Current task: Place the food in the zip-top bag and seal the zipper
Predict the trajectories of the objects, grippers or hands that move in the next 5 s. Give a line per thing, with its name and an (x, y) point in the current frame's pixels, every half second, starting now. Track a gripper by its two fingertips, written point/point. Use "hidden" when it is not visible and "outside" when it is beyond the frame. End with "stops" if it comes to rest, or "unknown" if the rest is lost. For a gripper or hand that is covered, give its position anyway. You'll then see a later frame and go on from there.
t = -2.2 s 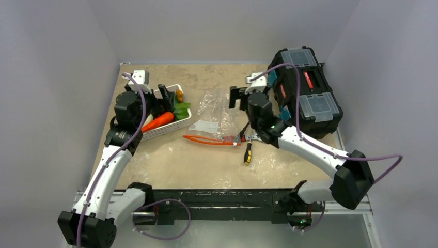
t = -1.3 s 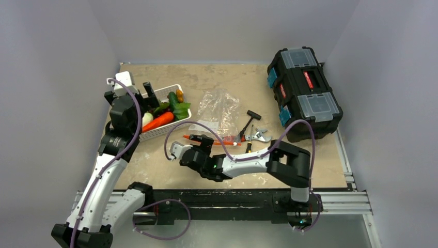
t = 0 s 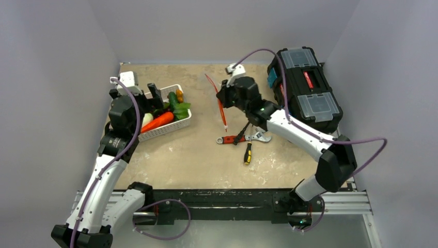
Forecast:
clear zip-top bag with orange zipper: (214, 101) (219, 103) (223, 105) (221, 107) (219, 107) (220, 108) (223, 109) (220, 108) (213, 105) (215, 106) (218, 104)
robot's left gripper: (134, 94)/(158, 90) (185, 95)/(202, 104) (202, 101)/(215, 111) (203, 109)/(215, 118) (207, 112)/(213, 116) (213, 116)/(213, 116) (211, 114)/(211, 114) (209, 112)/(210, 113) (196, 104)/(197, 105) (194, 104)/(205, 108) (171, 97)/(194, 103)
robot's right gripper: (216, 96)/(217, 95) (225, 100)/(226, 101) (226, 98)/(227, 98) (222, 98)/(223, 99) (222, 100)/(223, 101) (220, 100)/(226, 103) (224, 103)/(234, 105) (222, 103)/(225, 104) (220, 104)/(221, 104) (217, 95)/(218, 95) (216, 101)/(217, 100)

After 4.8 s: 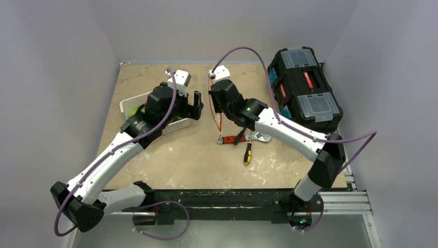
clear zip-top bag with orange zipper: (218, 106) (219, 101) (230, 92) (218, 112) (217, 115) (218, 115) (218, 115) (218, 115) (217, 115) (216, 115) (210, 117)
orange carrot with green leaves: (164, 119) (164, 119) (164, 119) (164, 119) (164, 119) (164, 119) (164, 119) (164, 119) (163, 118) (163, 105) (178, 88)
robot's left gripper: (181, 98)/(202, 104) (164, 94)/(188, 99) (160, 94)/(184, 98) (158, 105)/(182, 107) (146, 124)/(166, 126) (155, 113)/(167, 117) (163, 113)/(172, 116) (162, 114)/(173, 119) (165, 115)/(169, 117) (156, 98)/(163, 100) (173, 80)/(178, 86)
robot's right gripper: (217, 99)/(218, 99) (221, 97)/(222, 97) (227, 89)/(228, 88) (208, 114)/(208, 113) (211, 109)/(212, 109) (210, 112)/(210, 112) (209, 113)/(210, 112) (209, 113)/(210, 113) (209, 113)/(209, 113) (208, 114)/(209, 114) (198, 109)/(199, 108)

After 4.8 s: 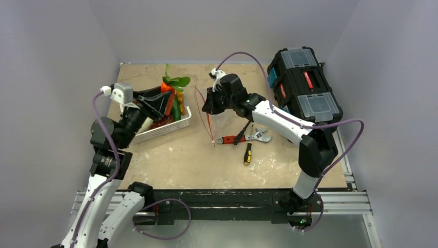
clear zip-top bag with orange zipper: (214, 115) (205, 121) (203, 123) (203, 124) (201, 123) (200, 128) (200, 126) (200, 124) (203, 122) (211, 126) (212, 128)
orange carrot with green leaves: (170, 89) (191, 87) (195, 92) (199, 90) (196, 88) (192, 88) (193, 99) (193, 111) (197, 118) (206, 120) (208, 121)
robot's left gripper: (164, 87)/(170, 90) (187, 79)/(191, 87) (189, 86)/(192, 94) (191, 85)/(195, 91) (189, 85)/(194, 91) (185, 86)/(190, 90) (170, 93)/(188, 100) (167, 109)/(182, 110) (186, 127)/(196, 126) (184, 126)/(195, 128) (191, 136)/(200, 138)
robot's right gripper: (202, 110)/(203, 110) (196, 113)/(196, 113) (196, 112)/(197, 112) (196, 112)/(197, 112) (194, 108)/(195, 108) (192, 111)/(193, 111) (192, 109)/(192, 109) (191, 112)/(192, 112) (196, 112)/(197, 113) (213, 116)/(214, 115) (202, 116)/(203, 116)

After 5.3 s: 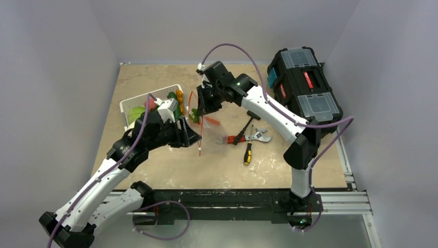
clear zip-top bag with orange zipper: (207, 127) (206, 127) (204, 126) (203, 126) (199, 126) (194, 125) (192, 129) (202, 133) (198, 147) stops
orange carrot with green leaves: (205, 119) (202, 118) (197, 118) (192, 119) (189, 120) (188, 124) (190, 133) (201, 140) (200, 153) (198, 159) (200, 156)
robot's left gripper: (191, 136)/(200, 137) (192, 135)/(198, 135) (197, 133)/(198, 133) (197, 127)/(197, 127) (195, 123)/(195, 123) (193, 121)/(193, 121) (189, 121)/(191, 120) (144, 129)/(160, 126) (140, 142)/(159, 138) (137, 129)/(158, 119) (133, 120)/(153, 117)
robot's right gripper: (198, 114)/(199, 114) (196, 115)/(197, 115) (200, 119)/(206, 116) (211, 123)/(226, 110) (205, 146)/(216, 130) (206, 134)/(210, 130) (203, 126)/(204, 125) (186, 118)/(187, 117) (190, 126)/(191, 124) (197, 133)/(197, 132) (198, 134)/(198, 132)

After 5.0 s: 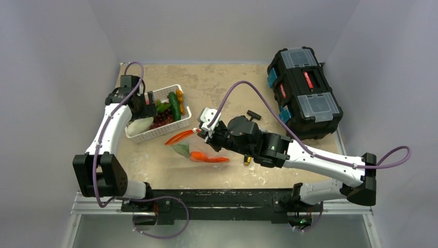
white radish with green leaves: (146, 121) (146, 121) (144, 112) (147, 103) (155, 117) (149, 123) (153, 128) (157, 130) (165, 136) (170, 136) (170, 141)
robot's left gripper: (134, 120)/(153, 116) (138, 117)/(156, 121) (140, 113)/(151, 116) (149, 95)/(160, 96) (153, 116)/(158, 116) (150, 120)/(152, 118) (157, 127)/(157, 122) (160, 127)/(158, 121) (162, 138)/(163, 127) (152, 139)/(164, 131) (158, 133)/(168, 131)
robot's right gripper: (198, 133)/(198, 132) (197, 136)/(198, 135) (198, 135)/(199, 134) (196, 135)/(197, 134) (194, 134)/(195, 133) (193, 133)/(194, 132) (190, 131)/(191, 130) (181, 127)/(182, 126) (182, 124)/(182, 124) (183, 124)/(184, 123) (182, 128)/(183, 127)

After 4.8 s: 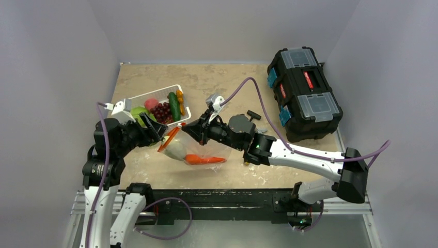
clear zip-top bag with orange zipper: (192, 147) (194, 146) (194, 138) (201, 140) (193, 145) (185, 147) (174, 145) (181, 146) (191, 147) (198, 148) (196, 150)
orange carrot with green leaves: (197, 158) (199, 157) (192, 148) (205, 152) (197, 160) (182, 164) (171, 160) (180, 159) (191, 160) (199, 161) (197, 162)
white radish with green leaves: (168, 140) (172, 142) (177, 127) (189, 140) (190, 144) (182, 148) (172, 147) (182, 149) (194, 151) (202, 152) (201, 154)
robot's left gripper: (153, 130)/(166, 126) (164, 135)/(165, 135) (170, 121)/(170, 121) (179, 140)/(179, 140) (186, 141)/(187, 140) (171, 146)/(185, 142) (160, 143)/(178, 146) (170, 141)/(184, 148) (179, 134)/(187, 138) (188, 136)/(191, 138) (190, 138)/(191, 138)
robot's right gripper: (182, 127)/(183, 126) (183, 128)/(184, 127) (193, 116)/(194, 115) (194, 117)/(195, 117) (191, 118)/(192, 118) (190, 119)/(190, 118) (188, 119)/(188, 119) (193, 127)/(193, 126) (198, 126)/(199, 126) (198, 127)/(199, 126) (195, 133)/(198, 127)

